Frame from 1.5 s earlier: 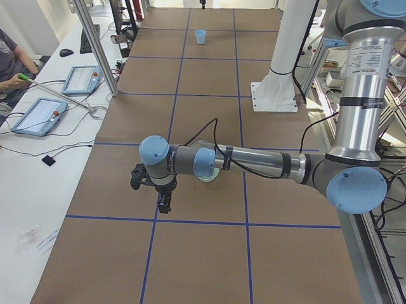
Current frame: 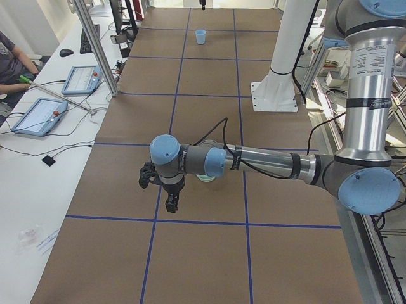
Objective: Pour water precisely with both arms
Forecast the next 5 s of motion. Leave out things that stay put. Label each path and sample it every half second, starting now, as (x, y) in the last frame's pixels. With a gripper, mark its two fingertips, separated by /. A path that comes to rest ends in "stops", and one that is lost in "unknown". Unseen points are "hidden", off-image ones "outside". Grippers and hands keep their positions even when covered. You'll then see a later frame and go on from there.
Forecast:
pale green bowl: (207, 172) (207, 172) (207, 172) (207, 172) (207, 172) (207, 172) hidden hidden (202, 93) stops
robot's left gripper: (175, 209)/(180, 187) (177, 206)/(182, 185) (185, 188)/(190, 171) (198, 187)/(203, 171) (202, 189)/(206, 173) (204, 184)/(206, 178) (199, 159)/(200, 159) (196, 121)/(196, 121) (201, 101)/(201, 100) (204, 95)/(204, 95) (204, 96)/(204, 96)

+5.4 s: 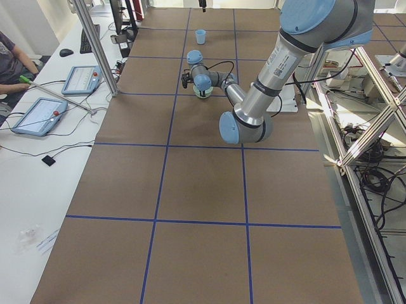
robot's left gripper: (204, 96)/(204, 96) (203, 96)/(203, 96) (204, 99)/(204, 98) (204, 100)/(204, 95) (200, 94)/(199, 86) (199, 101)/(198, 92) (198, 104)/(198, 95) stops
robot's right gripper: (204, 9)/(200, 4) (204, 9)/(200, 4) (204, 9)/(200, 4) (204, 9)/(200, 4) (203, 10)/(200, 5) (205, 14)/(200, 10) (208, 23)/(202, 19) (209, 24)/(202, 21) (209, 27)/(202, 23) (209, 30)/(202, 26) (208, 32)/(201, 28)

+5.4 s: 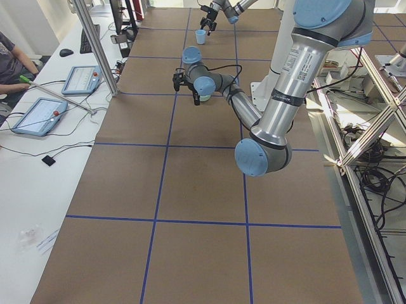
robot's right gripper: (207, 33)/(200, 30) (206, 34)/(199, 31) (205, 35)/(198, 31) (205, 35)/(198, 31) (205, 36)/(199, 32) (205, 37)/(198, 33) (204, 37)/(198, 33) (203, 38)/(197, 34) (203, 38)/(197, 34) (202, 38)/(197, 35) (199, 37)/(193, 34)

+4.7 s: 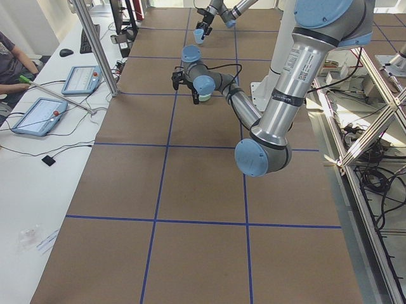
light blue cup: (199, 36) (194, 39) (190, 41) (192, 48) (198, 58) (203, 67) (205, 73) (205, 76) stops
robot's left gripper: (196, 104)/(196, 94) (194, 104)/(194, 94) (190, 114)/(190, 103) (184, 124)/(185, 113) (179, 131)/(181, 121) (177, 137)/(179, 126) (175, 142)/(178, 131) stops
robot's right gripper: (201, 37)/(196, 34) (197, 37)/(191, 34) (191, 41)/(186, 37) (193, 50)/(188, 46) (206, 64)/(199, 58) (211, 72)/(204, 66) (210, 78)/(204, 71) stops

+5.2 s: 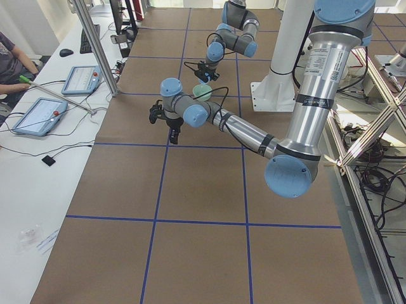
light blue cup: (204, 79) (203, 78) (203, 76) (203, 75) (200, 62) (197, 49) (195, 39) (194, 36) (193, 37) stops
robot's right gripper: (211, 78)/(203, 72) (210, 77)/(202, 71) (209, 77)/(201, 70) (210, 76)/(202, 69) (208, 71)/(201, 65) (203, 55)/(198, 49) (199, 40)/(194, 34) (196, 39)/(193, 35) (193, 40)/(190, 36) stops

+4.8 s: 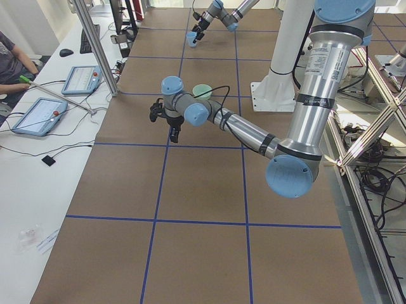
robot's left gripper: (176, 142)/(179, 131) (176, 142)/(179, 131) (176, 142)/(179, 131) (176, 143)/(179, 132) (176, 143)/(179, 132) (176, 143)/(179, 132) (177, 138)/(179, 126) (193, 112)/(193, 102) (197, 101)/(197, 93) (202, 101)/(202, 94) (204, 102)/(204, 96)
robot's right gripper: (193, 41)/(190, 37) (193, 42)/(190, 37) (195, 42)/(191, 36) (198, 40)/(194, 34) (205, 36)/(200, 30) (207, 31)/(203, 27) (201, 23)/(198, 18) (194, 15)/(191, 9) (194, 10)/(190, 5) stops

